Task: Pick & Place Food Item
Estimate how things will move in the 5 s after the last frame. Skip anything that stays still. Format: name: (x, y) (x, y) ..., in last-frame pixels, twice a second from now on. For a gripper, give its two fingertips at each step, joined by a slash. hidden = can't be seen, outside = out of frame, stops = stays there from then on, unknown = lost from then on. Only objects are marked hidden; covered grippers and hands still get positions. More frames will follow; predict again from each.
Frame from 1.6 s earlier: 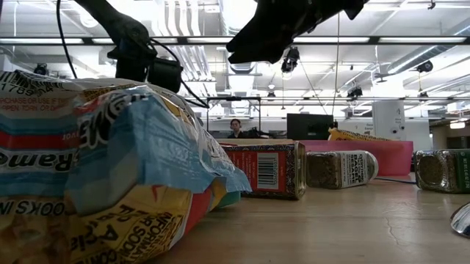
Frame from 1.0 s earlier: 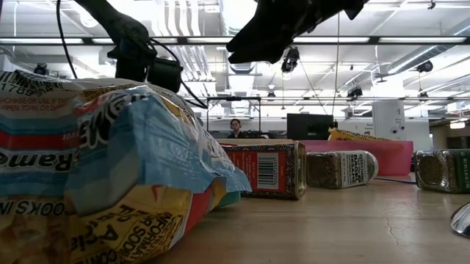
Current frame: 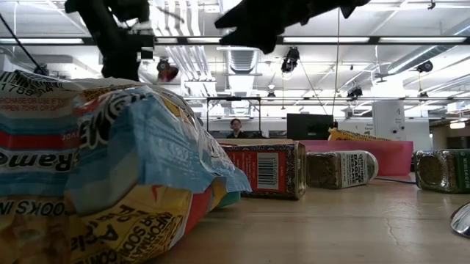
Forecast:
metal spoon: hidden hidden hidden hidden hidden hidden hidden (204, 18) (192, 28) (184, 20) (179, 24)
robot's left gripper: (142, 96)/(142, 96) (176, 26)/(176, 26) outside outside outside outside (171, 25)/(167, 11) outside/(161, 0) (190, 14)/(183, 36) (194, 18)/(186, 40) (190, 29)/(187, 34)
robot's right gripper: (214, 26)/(219, 42) (184, 10)/(196, 26) outside/(187, 9) outside/(174, 1) (174, 7)/(174, 7) (181, 7)/(181, 7) (201, 19)/(201, 19) (221, 54)/(221, 54) (206, 63)/(206, 63) (198, 50)/(198, 50) (197, 48)/(197, 48)

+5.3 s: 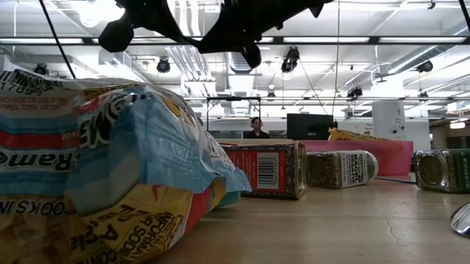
metal spoon: (174, 29) (162, 34) (151, 40) hidden hidden hidden hidden hidden hidden hidden hidden
robot's left gripper: (183, 35)/(183, 36) (183, 34)/(183, 34) (164, 43)/(164, 43) (147, 90)/(147, 90) (143, 115)/(143, 115) (144, 124)/(144, 124) (146, 136)/(146, 136) (149, 158)/(149, 158) (143, 170)/(143, 170) (142, 170)/(142, 171) (143, 162)/(143, 163)
robot's right gripper: (196, 45)/(196, 46) (189, 29)/(193, 41) (189, 27)/(196, 44) (196, 40)/(202, 56) (199, 45)/(203, 59) (199, 46)/(203, 59) (199, 45)/(203, 59) (199, 46)/(203, 59) (200, 48)/(204, 61) stops

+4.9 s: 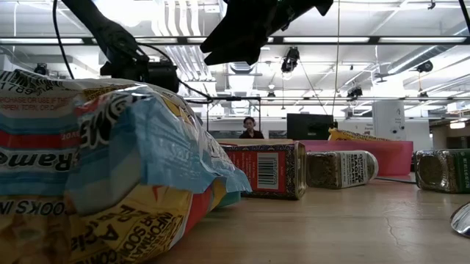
robot's left gripper: (143, 166)/(143, 167) (138, 124)/(140, 121) (126, 92)/(126, 85) (135, 78)/(135, 76) (145, 87)/(144, 84) (141, 82)/(138, 77) (142, 75)/(140, 67) stops
robot's right gripper: (202, 49)/(205, 62) (202, 50)/(207, 64) (232, 89)/(241, 97) (288, 100)/(282, 101) (295, 118)/(284, 112) (303, 134)/(297, 127) (284, 72)/(296, 90) (258, 45)/(275, 71) (248, 17)/(262, 57) (240, 38)/(261, 70) (250, 59)/(272, 87)

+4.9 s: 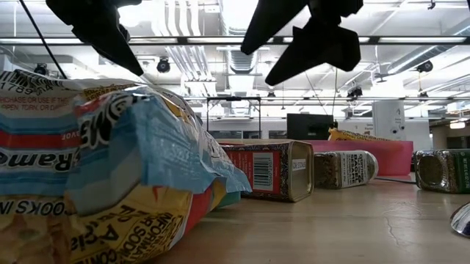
red patterned tin: (265, 170) (265, 170) (265, 170) (265, 170) (265, 170) (267, 170) (271, 169) (272, 169) (273, 169) (269, 158) (257, 144)
robot's left gripper: (143, 74)/(139, 68) (143, 74)/(139, 68) (143, 74)/(139, 67) (138, 76)/(131, 67) (138, 76)/(131, 67) (135, 78)/(129, 69) (134, 81)/(128, 72) (135, 80)/(129, 71) (135, 80)/(128, 71) (135, 80)/(129, 70) (139, 76)/(133, 64)
robot's right gripper: (248, 54)/(269, 83) (251, 65)/(280, 100) (248, 55)/(278, 100) (242, 57)/(279, 100) (245, 83)/(281, 110) (254, 143)/(283, 144) (265, 152)/(287, 145) (277, 175)/(293, 160) (281, 195)/(294, 178) (282, 190)/(294, 180) (255, 143)/(267, 144)

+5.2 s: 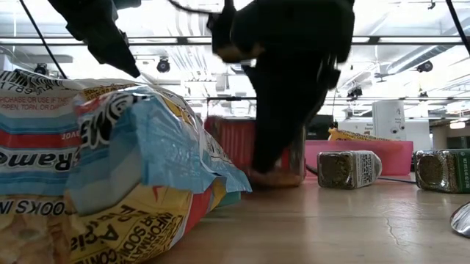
red patterned tin: (255, 146) (264, 171) (265, 174) (261, 173) (258, 173) (256, 174) (255, 175) (259, 174) (235, 89) (217, 41) (203, 3)
blue and yellow ramen packet: (103, 172) (103, 172) (103, 172) (100, 170) (96, 169) (93, 167) stops
robot's left gripper: (139, 76)/(133, 64) (138, 76)/(133, 64) (137, 77)/(131, 66) (136, 77)/(130, 65) (135, 77)/(128, 65) (134, 78)/(127, 65) (133, 78)/(126, 65) (134, 77)/(127, 63) (164, 40)/(161, 11) (179, 17)/outside (188, 3)/outside
robot's right gripper: (263, 168)/(273, 162) (271, 190)/(283, 180) (261, 167)/(288, 170) (255, 160)/(277, 164) (225, 148)/(259, 159) (229, 129)/(264, 148) (240, 174)/(269, 175) (250, 192)/(270, 187) (243, 108)/(260, 105) (208, 45)/(227, 37) (201, 17)/(225, 11)

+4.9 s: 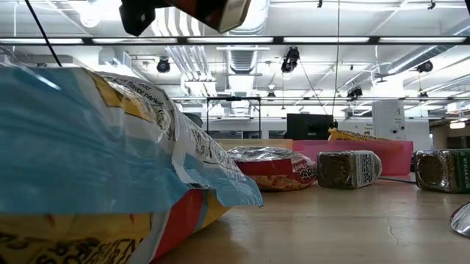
red patterned tin: (203, 3) (203, 4) (206, 7) (210, 11) (209, 12) (208, 13) (205, 13) (196, 11) (192, 21) (195, 51) (204, 79)
robot's left gripper: (188, 2)/outside outside outside outside outside (183, 21)/outside (199, 28)/outside (200, 14)/outside (191, 22)/outside (187, 42)/(188, 28) (213, 76)/(214, 71)
robot's right gripper: (202, 17)/(225, 11) (202, 21)/(225, 15) (205, 27)/(226, 20) (204, 30)/(226, 23) (204, 31)/(225, 25) (204, 32)/(225, 26) (199, 31)/(221, 26) (193, 24)/(214, 16) (189, 25)/(219, 16) (254, 2)/outside outside/(315, 2)

